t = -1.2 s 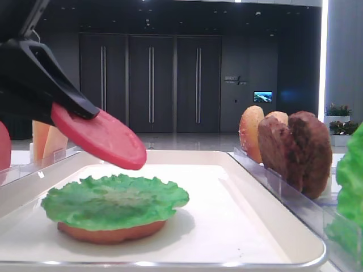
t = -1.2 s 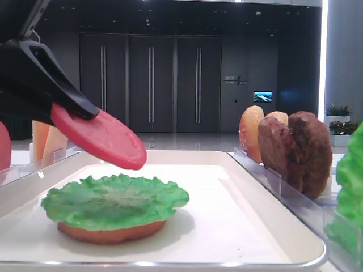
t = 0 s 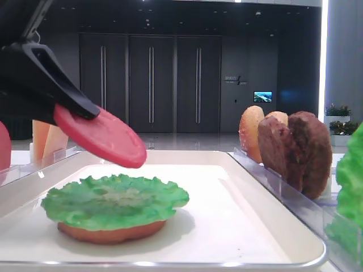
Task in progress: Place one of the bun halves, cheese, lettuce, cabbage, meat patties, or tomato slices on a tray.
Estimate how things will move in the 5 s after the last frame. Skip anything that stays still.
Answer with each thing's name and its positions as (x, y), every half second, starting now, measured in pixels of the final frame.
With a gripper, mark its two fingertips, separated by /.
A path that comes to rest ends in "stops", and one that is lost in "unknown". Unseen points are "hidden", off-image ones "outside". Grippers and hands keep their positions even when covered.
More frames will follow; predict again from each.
red tomato slice: (100, 135) (102, 149) (104, 159) (107, 163) (103, 171) (98, 181) (93, 194) stops
robot's left gripper: (98, 129)/(101, 123) (102, 123)/(105, 118) (103, 155)/(106, 149) (106, 153)/(109, 147) (92, 176)/(120, 129) (75, 166)/(111, 122) (35, 149)/(80, 110) outside outside stops

